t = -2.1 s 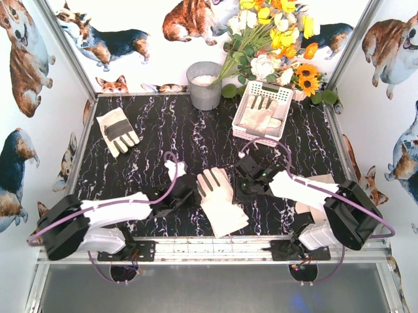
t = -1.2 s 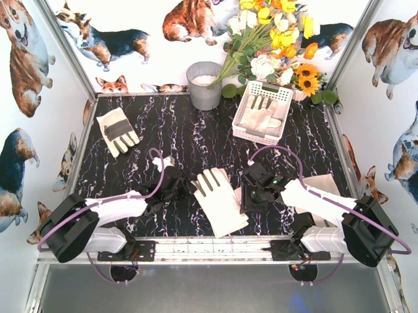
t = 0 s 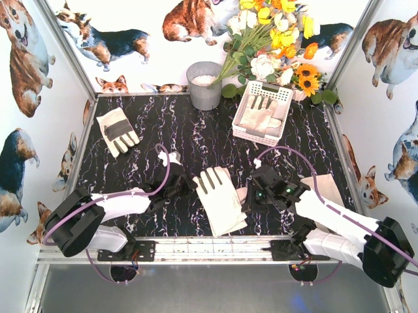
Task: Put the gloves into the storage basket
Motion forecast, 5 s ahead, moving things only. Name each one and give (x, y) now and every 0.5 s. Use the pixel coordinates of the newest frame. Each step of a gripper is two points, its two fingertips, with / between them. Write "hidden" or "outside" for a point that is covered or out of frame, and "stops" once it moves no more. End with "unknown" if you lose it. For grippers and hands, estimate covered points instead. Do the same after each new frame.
robot's left gripper: (197, 184)/(197, 184) (201, 180)/(201, 180) (205, 179)/(205, 179) (207, 178)/(207, 178) (200, 173)/(210, 172) (204, 194)/(210, 192) (208, 197)/(208, 197) (204, 198)/(206, 198) (203, 191)/(212, 196) (216, 207)/(232, 223) (226, 211)/(238, 224)
robot's right gripper: (243, 210)/(243, 210) (244, 212)/(244, 212) (243, 216)/(243, 216) (241, 218)/(242, 218) (242, 203)/(252, 204) (241, 210)/(251, 214) (236, 208)/(242, 211) (237, 209)/(237, 209) (235, 201)/(235, 201) stops

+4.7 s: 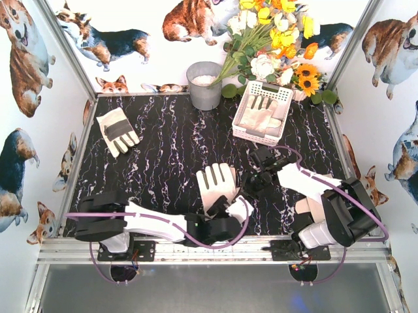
white work glove with grey band: (219, 196) (218, 196) (218, 195) (220, 195) (220, 196) (225, 193) (233, 188) (231, 164) (226, 151) (230, 138) (246, 130)
white work glove with grey band: (223, 196) (222, 196) (223, 196) (224, 196) (225, 197) (229, 194) (237, 190) (234, 166) (230, 152) (233, 140) (249, 131)
robot's left gripper: (226, 210)/(241, 227) (226, 214)/(232, 221) (227, 212)/(227, 212) (227, 214)/(227, 214) (228, 215)/(228, 215) (219, 203)/(234, 215) (206, 180)/(223, 181) (208, 165)/(220, 163) (219, 156)/(223, 158) (219, 145)/(219, 145) (239, 130)/(239, 130)
robot's right gripper: (234, 203)/(234, 203) (234, 202)/(234, 202) (229, 195)/(240, 204) (229, 195)/(240, 207) (229, 194)/(235, 200) (233, 198)/(234, 199) (239, 186)/(241, 187) (236, 169)/(237, 169) (233, 156)/(233, 156) (239, 148)/(240, 148) (256, 137)/(257, 138)

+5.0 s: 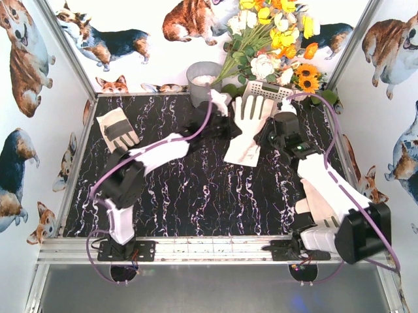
white work glove with grey band: (248, 130) (258, 125) (257, 120) (258, 113) (258, 109) (259, 109) (255, 111) (249, 112) (244, 114) (240, 117) (240, 118)
white work glove with grey band: (250, 131) (261, 126) (260, 122) (260, 115) (260, 111) (261, 111) (257, 113) (252, 114) (246, 115) (243, 119) (242, 120)
white plastic storage basket: (263, 113) (263, 113) (263, 113) (263, 113) (263, 113) (263, 113) (261, 113) (255, 115) (251, 117) (249, 120) (248, 122)
robot's left gripper: (241, 130)/(241, 130) (252, 124)/(252, 124) (248, 111)/(252, 112) (234, 109)/(245, 110) (228, 110)/(240, 113) (218, 117)/(231, 120) (215, 120)/(229, 123) (214, 120)/(227, 123) (212, 122)/(226, 125) (218, 129)/(228, 130) (222, 132)/(227, 132)
robot's right gripper: (257, 137)/(258, 138) (266, 131)/(267, 132) (267, 121)/(268, 122) (266, 114)/(267, 115) (264, 107)/(265, 107) (265, 114)/(266, 115) (262, 115)/(263, 115) (256, 116)/(257, 116) (250, 118)/(250, 118) (246, 121)/(247, 121) (246, 121)/(247, 121)

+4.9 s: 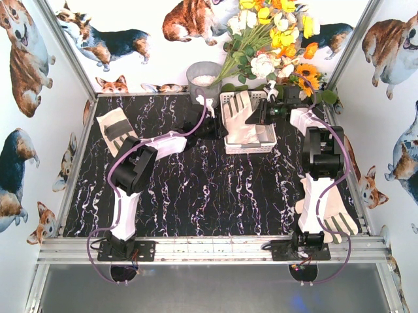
white work glove with grey band: (326, 208) (326, 208) (326, 208) (326, 208) (326, 208) (326, 208) (326, 208) (326, 208) (327, 209) (318, 207) (286, 202)
robot's left gripper: (222, 132)/(227, 132) (223, 132)/(228, 132) (223, 132)/(228, 132) (219, 131)/(228, 132) (207, 127)/(223, 129) (172, 129)/(194, 129) (126, 158)/(149, 154) (117, 165)/(141, 160) (117, 165)/(141, 160) (117, 165)/(141, 160) (139, 164)/(160, 163)
robot's right gripper: (246, 122)/(246, 122) (246, 125)/(247, 125) (243, 127)/(244, 127) (245, 128)/(251, 128) (252, 123)/(266, 122) (277, 127)/(294, 130) (296, 166)/(313, 175) (299, 180)/(314, 189) (305, 179)/(315, 185) (301, 179)/(301, 179) (265, 179)/(265, 179)

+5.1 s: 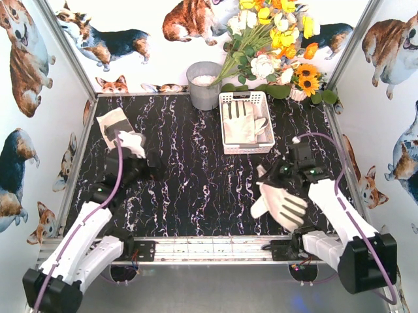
white work glove with grey band: (279, 201) (261, 189) (244, 178) (227, 171) (207, 173) (191, 185) (201, 200) (204, 201) (203, 198) (200, 197) (199, 198)
robot's left gripper: (147, 165)/(167, 166) (204, 176)/(221, 184) (222, 172)/(240, 179) (224, 171)/(224, 171) (205, 168)/(205, 168) (196, 174)/(196, 174) (212, 181)/(226, 181) (195, 203)/(201, 202) (192, 210)/(195, 210) (180, 198)/(182, 198) (183, 190)/(187, 190)
robot's right gripper: (260, 180)/(260, 180) (236, 159)/(236, 159) (231, 155)/(231, 155) (232, 151)/(234, 154) (230, 150)/(238, 156) (232, 152)/(241, 158) (240, 161)/(251, 166) (226, 184)/(230, 184) (212, 184)/(213, 183) (217, 197)/(218, 196) (207, 213)/(209, 212)

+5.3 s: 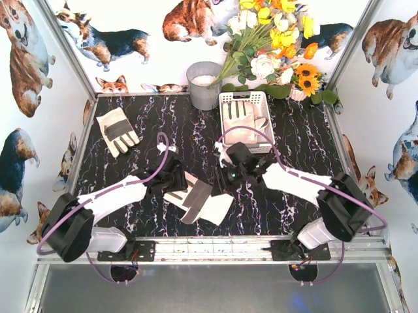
white work glove with grey band: (199, 199) (196, 199) (192, 200) (189, 200) stops
white work glove with grey band: (118, 132) (118, 132) (118, 132) (118, 132) (118, 132) (118, 132) (118, 132) (118, 132) (131, 136) (155, 145) (180, 154)
robot's left gripper: (181, 186)/(187, 185) (177, 195)/(180, 194) (182, 184)/(184, 184) (169, 182)/(178, 180) (117, 154)/(133, 144) (101, 137)/(111, 129) (103, 133)/(107, 129) (101, 134)/(105, 131) (100, 131)/(100, 131) (109, 126)/(109, 126) (157, 133)/(157, 133)
robot's right gripper: (211, 195)/(214, 194) (213, 195)/(215, 195) (211, 212)/(213, 211) (198, 212)/(201, 212) (210, 175)/(220, 171) (219, 168)/(229, 166) (221, 166)/(231, 164) (223, 163)/(233, 161) (222, 162)/(231, 160) (223, 163)/(233, 161) (218, 152)/(228, 145)

